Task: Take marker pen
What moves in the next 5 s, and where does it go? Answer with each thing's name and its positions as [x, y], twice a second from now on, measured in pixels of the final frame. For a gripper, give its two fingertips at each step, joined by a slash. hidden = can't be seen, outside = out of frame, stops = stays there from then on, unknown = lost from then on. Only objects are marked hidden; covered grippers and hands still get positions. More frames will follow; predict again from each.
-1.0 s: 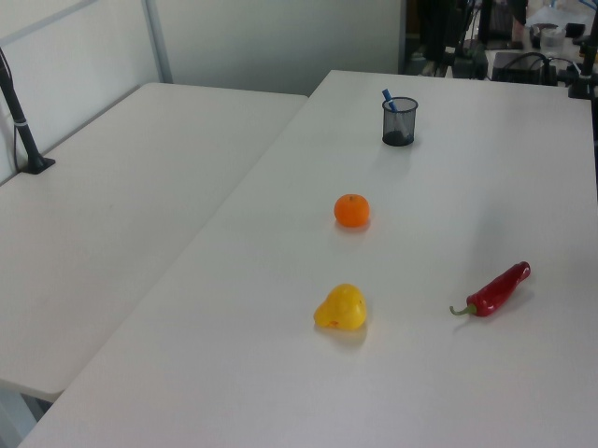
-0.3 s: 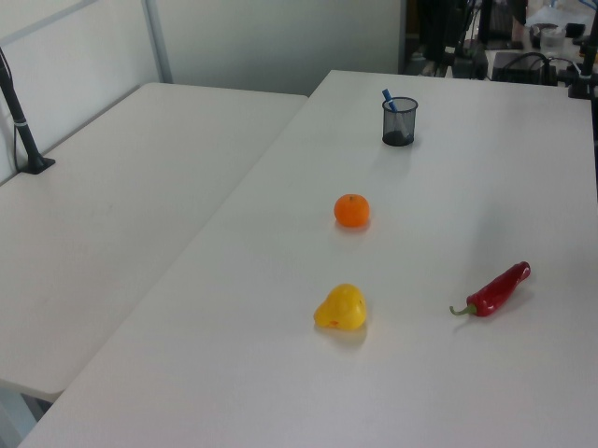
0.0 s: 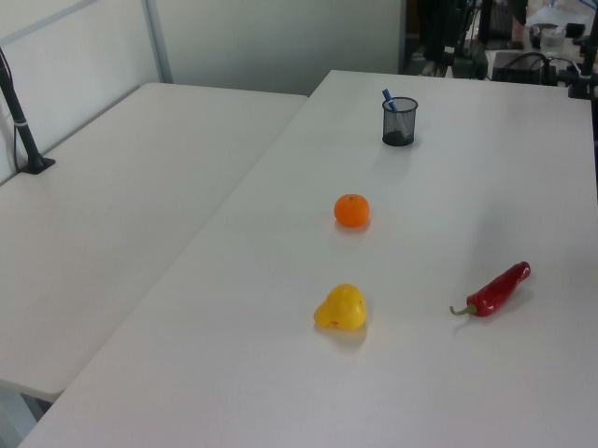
blue and white marker pen: [396, 115] [396, 115] [396, 115] [396, 115] [396, 115] [396, 115] [396, 115] [396, 115] [398, 114] [398, 112] [397, 72]
gripper: [456, 50]/[446, 64] [443, 44]/[432, 58] [424, 33]/[408, 47] [422, 29]/[403, 42] [413, 42]/[395, 55] [403, 63]/[389, 74] [399, 78]/[385, 89] [394, 88]/[380, 99] [388, 93]/[381, 98] [385, 93]/[381, 95] [383, 54]/[380, 56]

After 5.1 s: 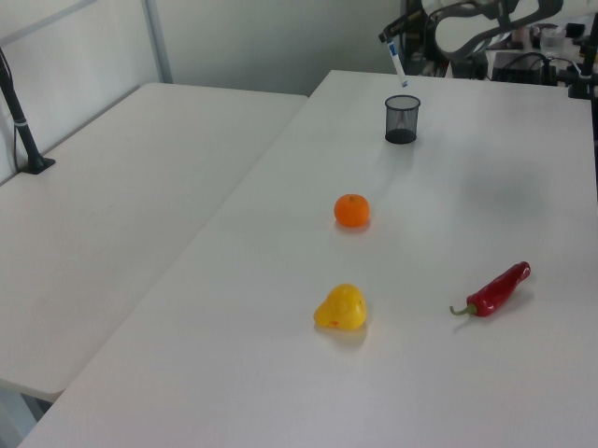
blue and white marker pen: [396, 61] [405, 46] [420, 67] [441, 113] [441, 166] [427, 200] [423, 214] [421, 218] stops
gripper: [386, 36]/[382, 38] [393, 14]/[389, 15] [399, 43]/[395, 45] [411, 98]/[408, 101] [409, 159]/[407, 162] [394, 192]/[392, 195] [392, 206]/[390, 209] [393, 204]/[388, 214] [395, 184]/[383, 203] [418, 114]/[405, 129] [473, 63]/[454, 76]

